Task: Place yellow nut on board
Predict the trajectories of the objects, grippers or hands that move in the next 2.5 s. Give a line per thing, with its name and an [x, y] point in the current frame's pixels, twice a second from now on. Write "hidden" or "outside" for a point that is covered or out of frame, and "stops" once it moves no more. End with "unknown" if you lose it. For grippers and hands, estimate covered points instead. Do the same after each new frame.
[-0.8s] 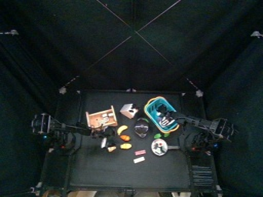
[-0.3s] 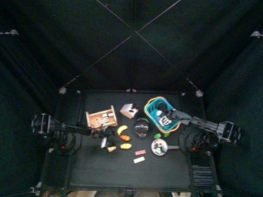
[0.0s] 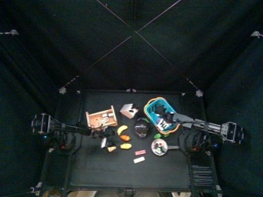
robot's left gripper: [116, 140] [116, 140] [114, 140] [111, 140] stops
robot's right gripper: [161, 123] [153, 131] [148, 130] [142, 143] [138, 144] [137, 144]

